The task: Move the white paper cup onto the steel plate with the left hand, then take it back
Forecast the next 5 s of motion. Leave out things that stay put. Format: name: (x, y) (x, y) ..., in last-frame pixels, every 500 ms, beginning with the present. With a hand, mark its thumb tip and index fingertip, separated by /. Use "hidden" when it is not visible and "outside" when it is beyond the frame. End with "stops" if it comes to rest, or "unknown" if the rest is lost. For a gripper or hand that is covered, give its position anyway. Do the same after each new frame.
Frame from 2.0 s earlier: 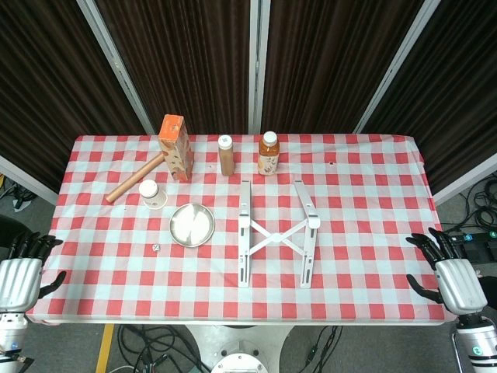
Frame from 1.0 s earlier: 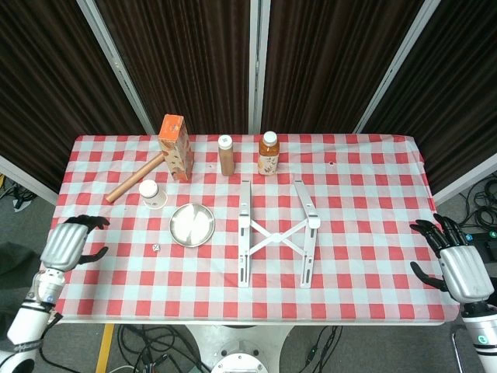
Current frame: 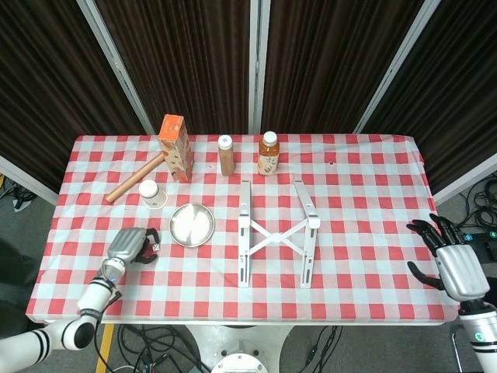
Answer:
small white die: (156, 248) (158, 245) (166, 234) (180, 225) stops
left robot hand: (157, 255)/(158, 243) (159, 250)/(159, 240) (167, 239)/(168, 230) (180, 230)/(181, 220) (169, 227)/(171, 201) (147, 210)/(142, 180) (152, 201)/(144, 171) (148, 203)/(139, 171) (152, 201)/(143, 171) (157, 201)/(152, 178) (163, 203)/(158, 185)
right robot hand: (408, 262)/(406, 226) (408, 263)/(407, 226) (410, 263)/(408, 226) (413, 263)/(412, 226) (413, 263)/(412, 226) (415, 263)/(413, 227) (416, 263)/(415, 226) (416, 263)/(416, 226) (419, 264)/(418, 227) (418, 264)/(417, 227) (414, 263)/(413, 226)

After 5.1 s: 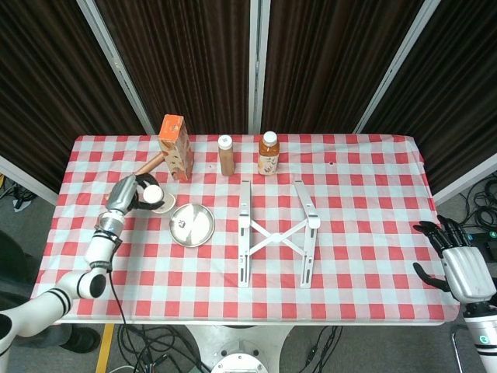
white paper cup: (159, 199) (179, 214) (181, 218) (185, 221) (185, 219) (182, 215) (186, 221) (187, 222) (187, 224) (186, 222) (181, 217)
left robot hand: (164, 203)/(159, 186) (183, 218)/(181, 200) (186, 223)/(184, 204) (190, 227)/(189, 208) (190, 224)/(189, 206) (187, 220)/(186, 202) (192, 227)/(192, 210) (193, 231)/(194, 213) (194, 233)/(195, 215) (192, 229)/(192, 212) (186, 222)/(185, 204)

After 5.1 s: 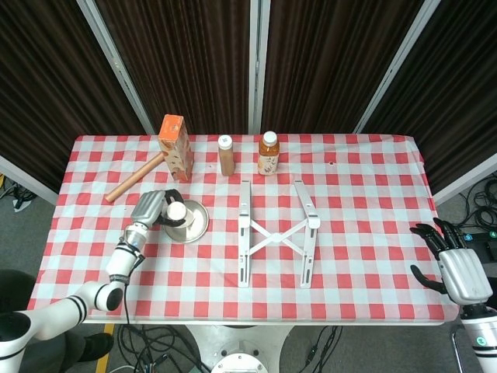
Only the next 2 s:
white paper cup: (180, 215) (181, 220) (169, 211) (138, 209) (136, 212)
left robot hand: (185, 221)/(183, 203) (186, 226)/(185, 208) (174, 217)/(171, 199) (143, 214)/(138, 192) (140, 216)/(134, 183)

